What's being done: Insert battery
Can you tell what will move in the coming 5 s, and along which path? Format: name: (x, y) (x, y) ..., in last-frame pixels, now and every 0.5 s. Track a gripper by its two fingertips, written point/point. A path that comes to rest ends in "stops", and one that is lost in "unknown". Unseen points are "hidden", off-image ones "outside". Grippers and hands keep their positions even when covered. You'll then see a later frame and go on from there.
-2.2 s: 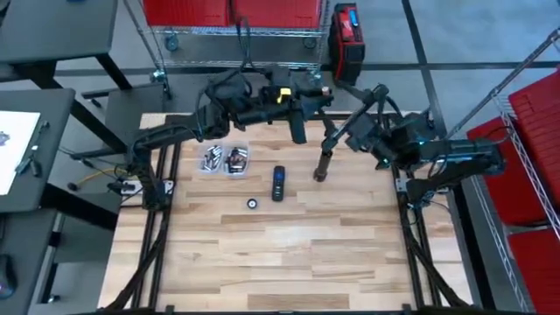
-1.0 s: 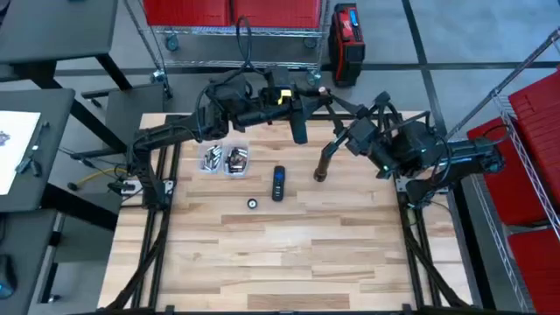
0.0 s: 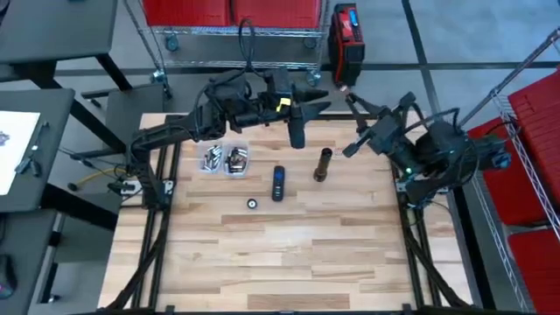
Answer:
copper and black battery: (345, 92) (343, 104) (343, 110) (343, 116) (342, 122) (339, 129) (334, 135) (324, 137) (323, 137) (322, 137) (321, 131)
left gripper: (329, 93)/(332, 103) (331, 102)/(333, 114) (329, 108)/(332, 121) (328, 114)/(330, 128) (327, 118)/(328, 134) (326, 120)/(326, 138) (325, 122)/(325, 141) (326, 126)/(325, 144) (330, 128)/(328, 144) (332, 131)/(329, 143) (329, 125)/(328, 133)
right gripper: (350, 93)/(346, 98) (348, 105)/(345, 109) (348, 110)/(344, 115) (347, 116)/(343, 121) (345, 122)/(341, 128) (341, 129)/(337, 136) (336, 135)/(332, 142) (327, 136)/(323, 144) (325, 134)/(322, 144) (326, 136)/(322, 145) (331, 129)/(325, 142)

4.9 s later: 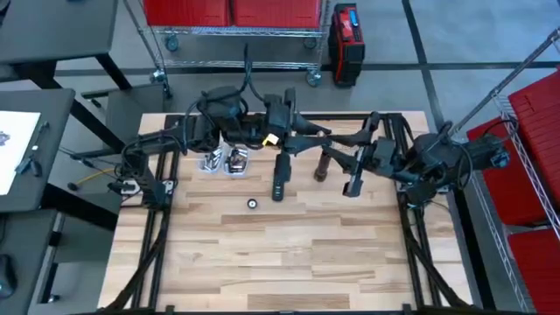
copper and black battery: (322, 136) (316, 107) (321, 106) (326, 104) (333, 103) (350, 101) (367, 100) (366, 101) stops
left gripper: (332, 131)/(331, 140) (320, 98)/(319, 107) (322, 99)/(322, 109) (323, 99)/(324, 112) (322, 104)/(325, 118) (314, 125)/(316, 138) (306, 145)/(307, 157) (313, 157)/(313, 169) (317, 162)/(317, 174) (322, 162)/(320, 175) (325, 164)/(323, 174)
right gripper: (327, 136)/(321, 146) (348, 104)/(342, 125) (342, 102)/(336, 119) (335, 100)/(330, 112) (333, 98)/(329, 106) (350, 97)/(347, 105) (367, 96)/(364, 103) (366, 97)/(362, 104) stops

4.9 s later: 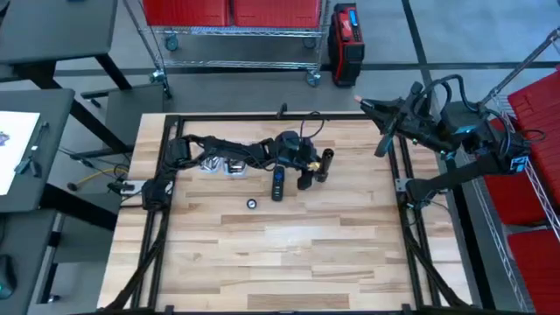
copper and black battery: (363, 101) (363, 104) (359, 136) (338, 140) (322, 144) hidden hidden hidden hidden hidden hidden
dark flashlight body: (324, 165) (326, 164) (316, 144) (313, 143) (310, 143) (309, 146) (308, 148) (307, 151) (310, 155) (317, 155) (324, 175)
left gripper: (325, 164)/(322, 174) (328, 164)/(325, 172) (314, 143)/(312, 153) (310, 142)/(308, 152) (307, 141)/(304, 152) (305, 143)/(303, 154) (304, 145)/(302, 156) (303, 147)/(301, 157) (305, 151)/(304, 161) (315, 152)/(311, 164) (326, 171)/(320, 180)
right gripper: (363, 99)/(360, 106) (362, 101)/(360, 108) (358, 133)/(357, 139) (339, 138)/(339, 144) (324, 142)/(323, 147) (322, 144)/(322, 149) (320, 146)/(320, 151) (318, 147)/(318, 153) (318, 149)/(319, 157) (343, 151)/(336, 163) (339, 161)/(334, 176)

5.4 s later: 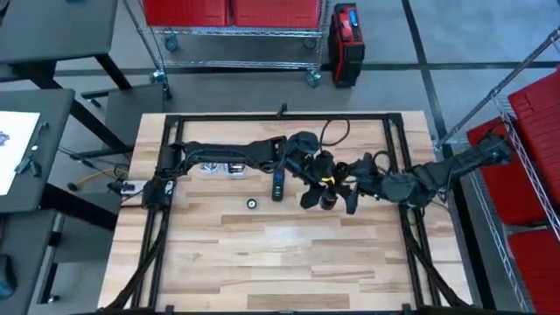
dark flashlight body: (330, 191) (334, 186) (334, 184) (334, 182) stops
left gripper: (335, 186)/(327, 193) (328, 176)/(320, 192) (307, 163)/(290, 178) (300, 158)/(281, 171) (296, 154)/(278, 166) (292, 150)/(275, 162) (266, 151)/(251, 160) (248, 153)/(236, 161) (244, 158)/(234, 163) stops
right gripper: (336, 169)/(333, 187) (334, 171)/(330, 183) (333, 171)/(328, 181) (335, 160)/(329, 173) (337, 146)/(329, 162) (339, 132)/(330, 151) (341, 139)/(332, 157) stops

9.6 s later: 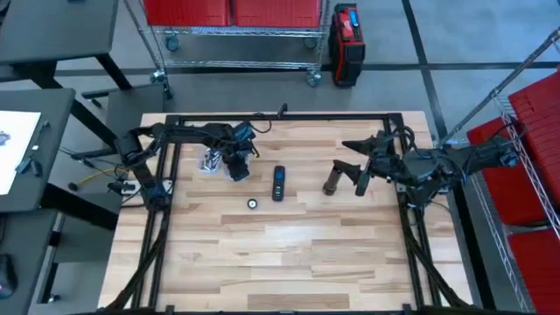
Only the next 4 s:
copper and black battery: hidden hidden (276, 144) (285, 178) (289, 185) (290, 185) (290, 186) (290, 187) (295, 182)
left gripper: (242, 163)/(236, 167) (247, 156)/(243, 161) (270, 145)/(267, 151) (286, 176)/(283, 182) (289, 184)/(286, 189) (290, 184)/(287, 189) (290, 186)/(286, 191) (290, 186)/(286, 191) (291, 180)/(288, 185)
right gripper: (341, 143)/(333, 161) (341, 142)/(333, 161) (332, 145)/(326, 167) (301, 156)/(299, 181) (290, 168)/(293, 192) (287, 174)/(290, 196) (288, 182)/(290, 193) (289, 184)/(289, 190) (294, 179)/(294, 184)

